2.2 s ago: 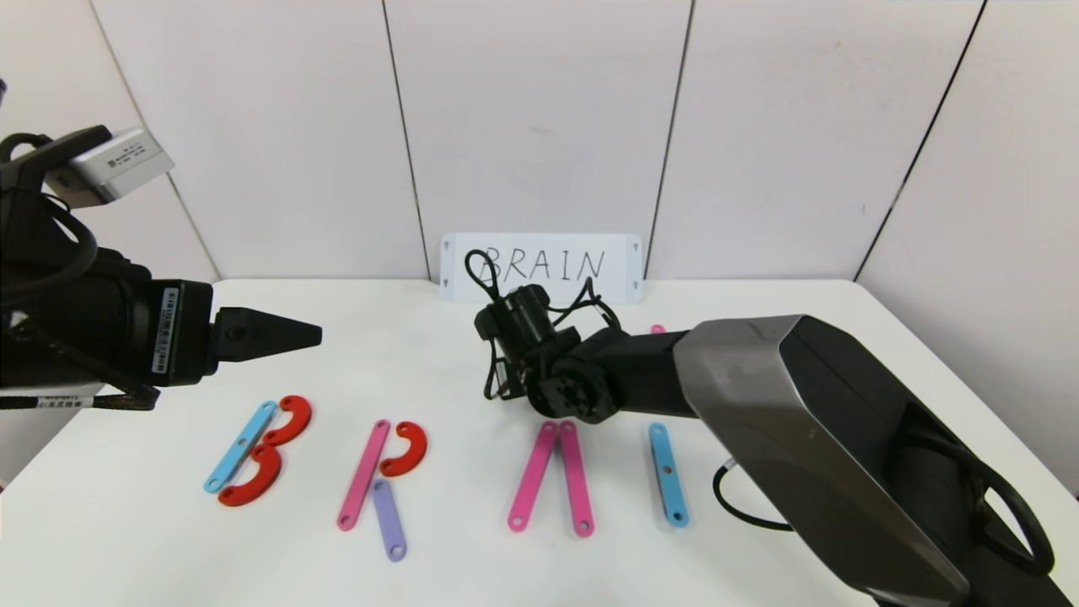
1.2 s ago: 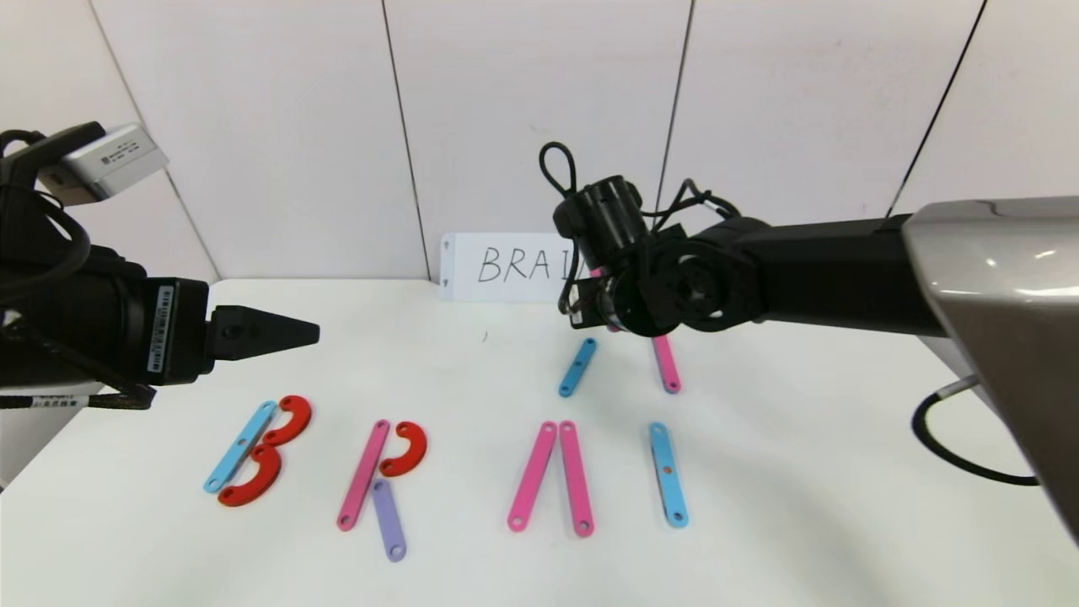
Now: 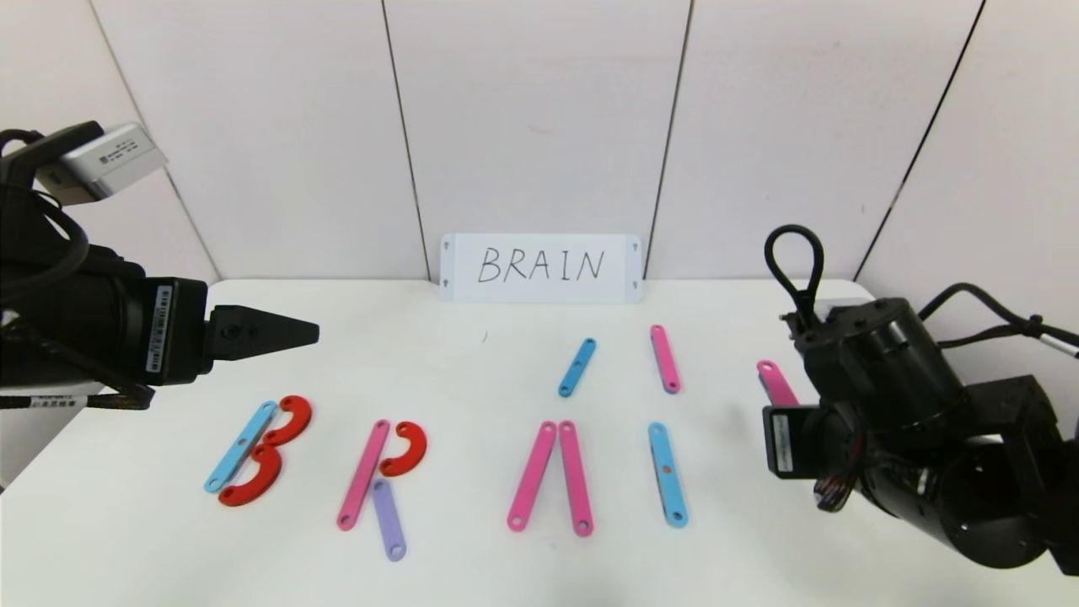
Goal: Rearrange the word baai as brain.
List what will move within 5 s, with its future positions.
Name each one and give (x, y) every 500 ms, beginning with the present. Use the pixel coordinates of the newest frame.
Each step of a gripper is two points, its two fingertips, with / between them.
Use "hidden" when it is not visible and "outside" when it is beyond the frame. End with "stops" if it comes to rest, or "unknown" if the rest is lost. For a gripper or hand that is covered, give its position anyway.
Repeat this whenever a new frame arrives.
pink plastic strip: (792, 415) (762, 443) (744, 460) hidden hidden hidden (733, 477) stops
robot's right gripper: (790, 419)/(806, 419) (764, 448)/(779, 448) (738, 463)/(752, 463) (738, 464)/(752, 464) (735, 463)/(749, 463) (729, 465)/(742, 465) (722, 468)/(749, 467) (696, 452)/(779, 450) (668, 354)/(753, 349) (606, 328)/(681, 322) (575, 344)/(648, 342)

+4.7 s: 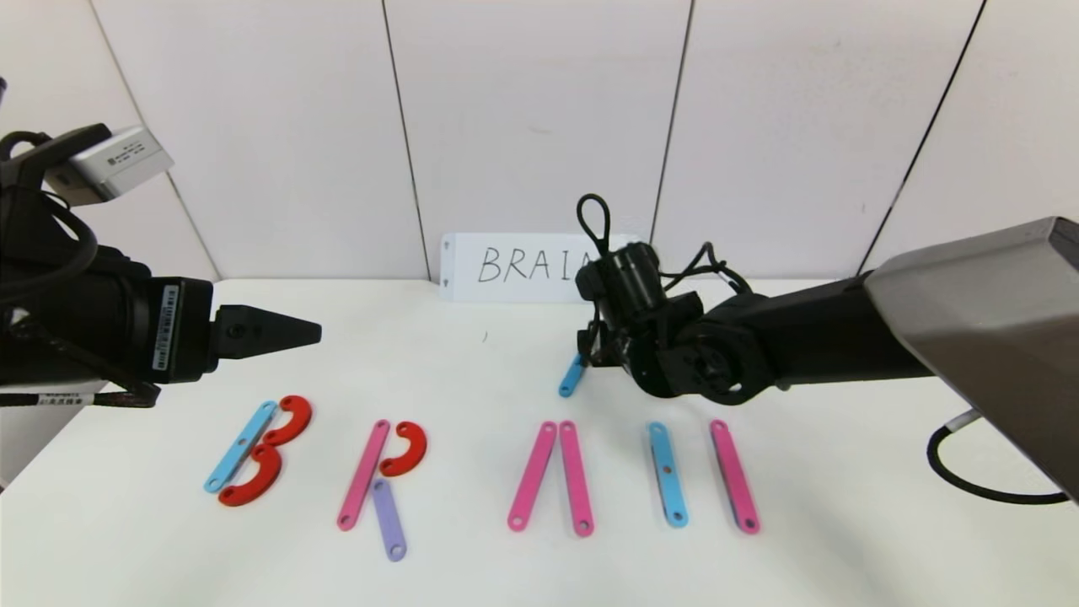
blue plastic strip: (577, 368) (577, 368) hidden hidden hidden hidden hidden hidden (749, 356) (844, 431) (819, 458)
robot's left gripper: (209, 328)/(308, 332) (209, 327)/(308, 331) (208, 327)/(307, 331) (207, 327)/(307, 331) (208, 327)/(307, 331) (200, 324)/(300, 327) (188, 318)/(289, 319) (190, 320)/(291, 321) stops
robot's right gripper: (595, 334)/(668, 332) (559, 344)/(630, 342) (547, 359)/(616, 356) (549, 357)/(617, 357) (551, 361)/(609, 361) (573, 364)/(584, 365) (581, 365)/(589, 365) (616, 332)/(625, 332) (731, 341)/(744, 339) (851, 435)/(866, 431) (823, 468)/(836, 464)

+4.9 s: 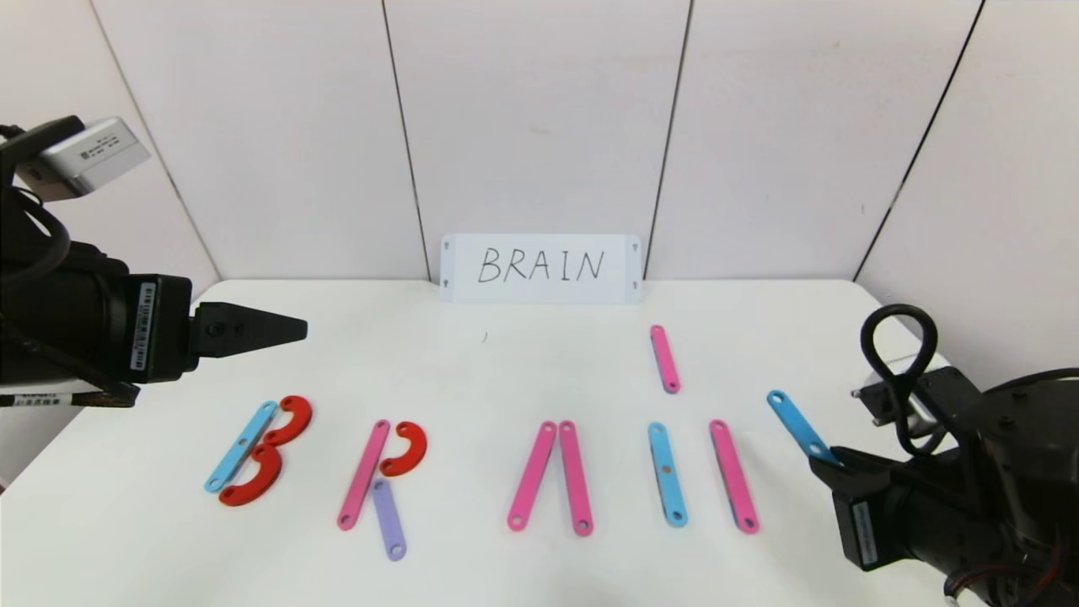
blue plastic strip: (819, 450) (816, 505) (811, 501) (805, 492) (802, 486) (797, 484) (787, 486) (809, 490) (806, 481) (800, 479) (791, 477)
robot's right gripper: (825, 460)/(838, 456) (823, 512)/(835, 507) (831, 512)/(843, 507) (806, 491)/(817, 487) (811, 493)/(822, 490) (799, 485)/(810, 481) (794, 490)/(804, 486) (815, 493)/(824, 488) (812, 482)/(821, 477) (805, 480)/(814, 475) (797, 476)/(805, 471)

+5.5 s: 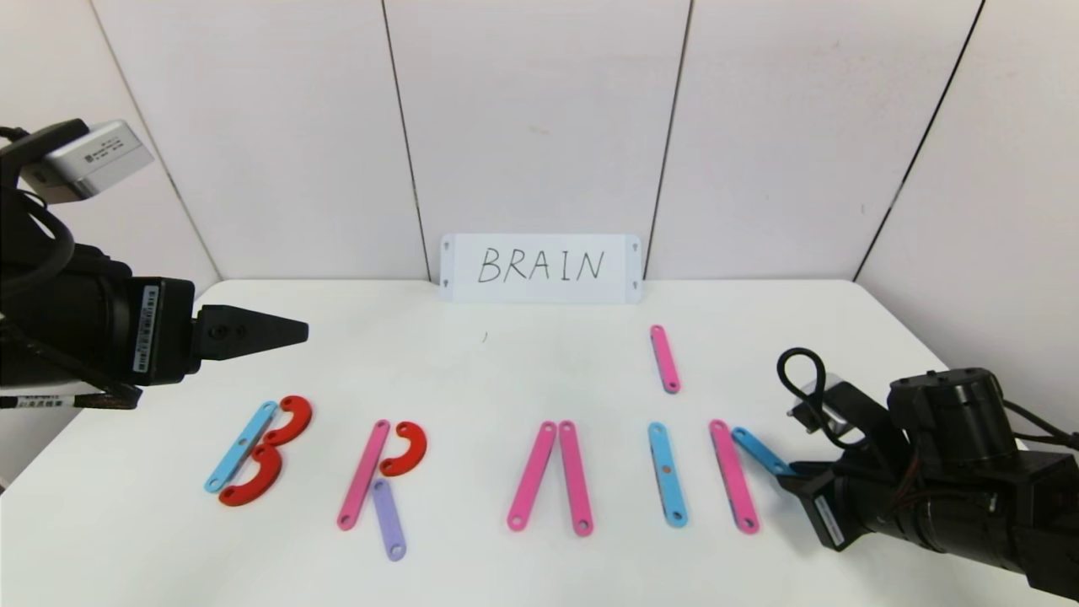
pink plastic strip: (666, 359) (666, 359) (666, 359) (666, 359) (666, 359) (666, 359) (666, 359) (666, 359) (666, 359) (685, 362) (778, 354)
robot's right gripper: (788, 475)/(797, 470) (784, 477)/(797, 469) (765, 469)/(821, 437) (742, 364)/(820, 347) (692, 343)/(767, 344) (665, 348)/(736, 349) (648, 351)/(715, 351) (644, 357)/(708, 357) (664, 360)/(686, 360) (686, 364)/(696, 364) (771, 348)/(784, 349)

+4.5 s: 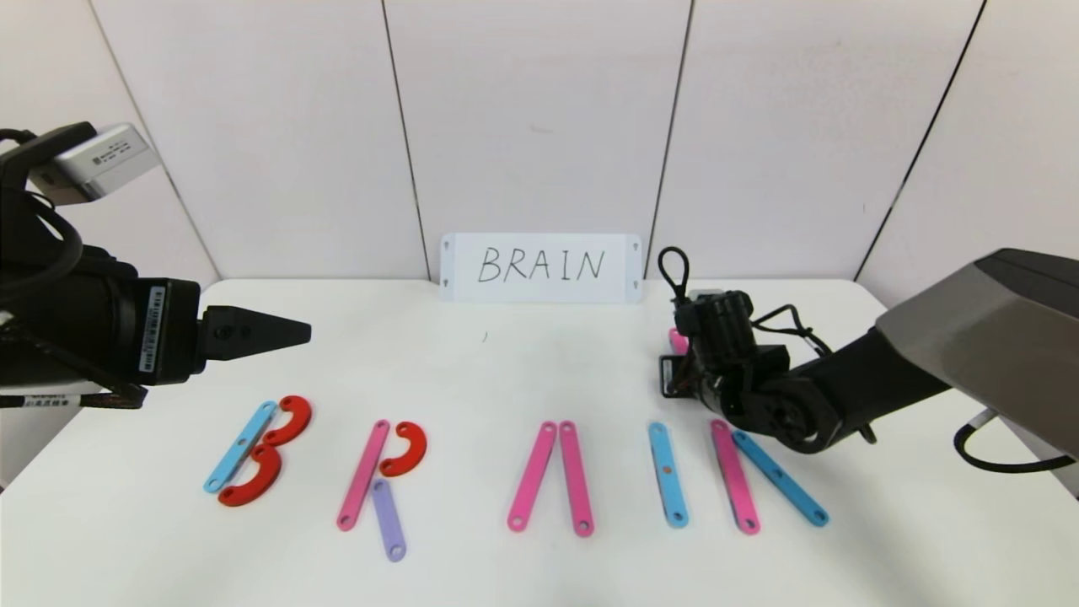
pink plastic strip: (686, 363) (784, 353) (819, 385) (845, 419) (824, 430) (818, 439) (814, 455) stops
robot's right gripper: (688, 363)/(699, 363) (780, 352)/(793, 353) (852, 409)/(867, 410) (842, 419)/(856, 420) (822, 429)/(835, 430) (816, 439)/(829, 439) (812, 453)/(825, 453) (813, 457)/(826, 457) (812, 460)/(826, 460) (791, 461)/(846, 461) (801, 417)/(895, 418)

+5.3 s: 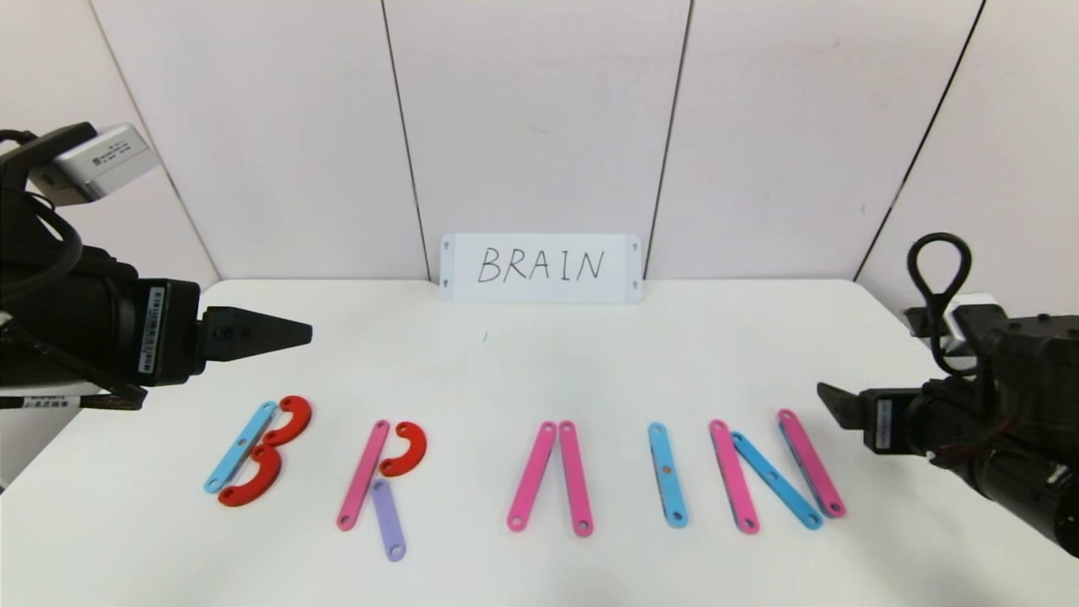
robot's left gripper: (200, 327)/(299, 331) (126, 277)/(232, 270) outside outside outside outside outside outside outside outside outside
robot's right gripper: (831, 388)/(934, 388) (965, 319)/outside outside outside outside outside outside outside outside outside outside

